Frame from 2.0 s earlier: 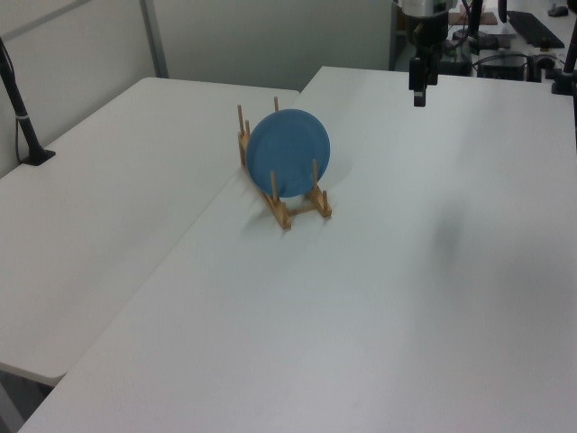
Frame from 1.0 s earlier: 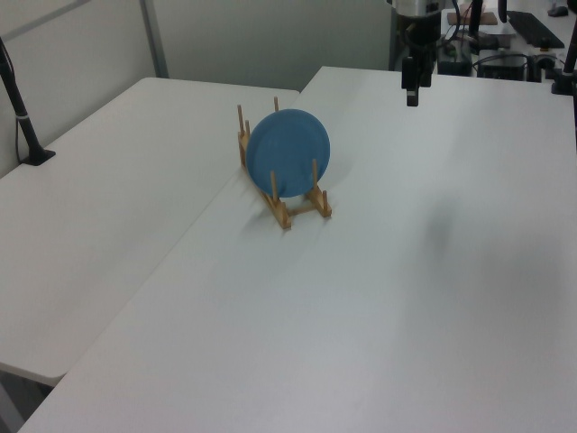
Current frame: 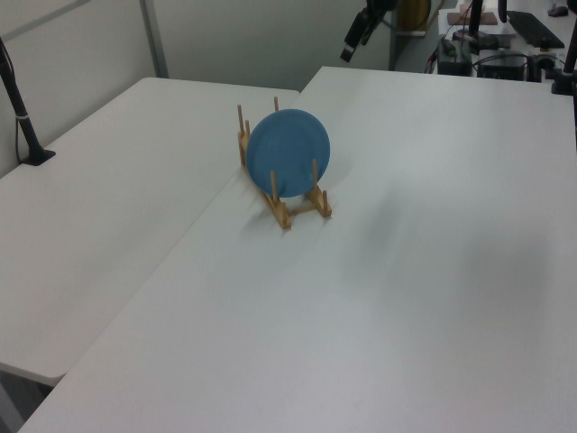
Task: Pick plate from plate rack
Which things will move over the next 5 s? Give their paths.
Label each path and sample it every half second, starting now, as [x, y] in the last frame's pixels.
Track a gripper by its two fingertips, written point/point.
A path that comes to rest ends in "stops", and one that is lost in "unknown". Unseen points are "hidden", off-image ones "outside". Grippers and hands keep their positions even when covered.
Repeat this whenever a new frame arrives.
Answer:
blue plate: [288, 153] [288, 153] [288, 153] [288, 153] [292, 149] [294, 139] [294, 126] [303, 157] [307, 167] stops
gripper: [361, 44]/[346, 60] [324, 75]/[312, 98] [315, 95]/[307, 115] [315, 98]/[310, 119] [312, 104]/[310, 115] [310, 103]/[309, 109] [304, 78]/[303, 83] [306, 55]/[305, 58] [305, 62]/[303, 65] [306, 87]/[303, 95] [315, 104]/[311, 130]

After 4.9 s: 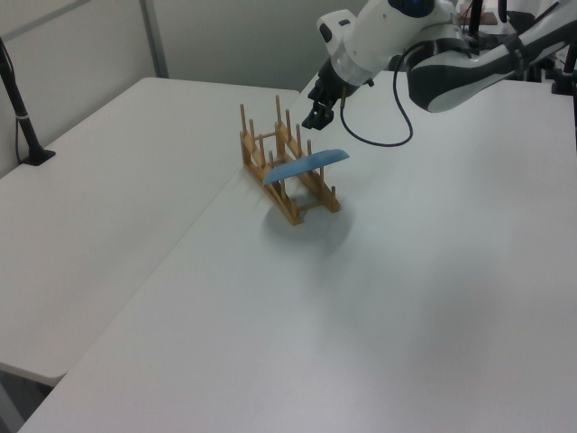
blue plate: [307, 167] [307, 167] [307, 167] [303, 159] [301, 156] [298, 153] [296, 151] [297, 150] [298, 150] [296, 147] [291, 135]
gripper: [311, 99]/[306, 124] [330, 133]/[332, 161] [332, 146]/[336, 171] [328, 132]/[330, 156] [324, 112]/[325, 129] [318, 112]/[318, 124] [316, 111]/[317, 119] [314, 109]/[314, 111] [314, 109]/[314, 111] [313, 108]/[313, 110] [309, 95]/[309, 97]

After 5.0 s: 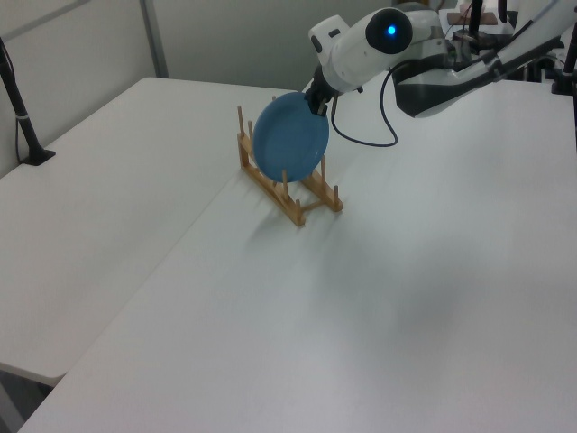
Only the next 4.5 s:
blue plate: [291, 137] [285, 115] [281, 102] [293, 129] [354, 161] [405, 182] [414, 184] stops
gripper: [309, 97]/[309, 99] [307, 74]/[307, 76] [311, 66]/[310, 68] [320, 97]/[319, 98] [370, 131]/[369, 132] [414, 148]/[414, 149] [421, 164]/[420, 165] [415, 145]/[411, 156] [426, 77]/[419, 92] [429, 78]/[422, 93]

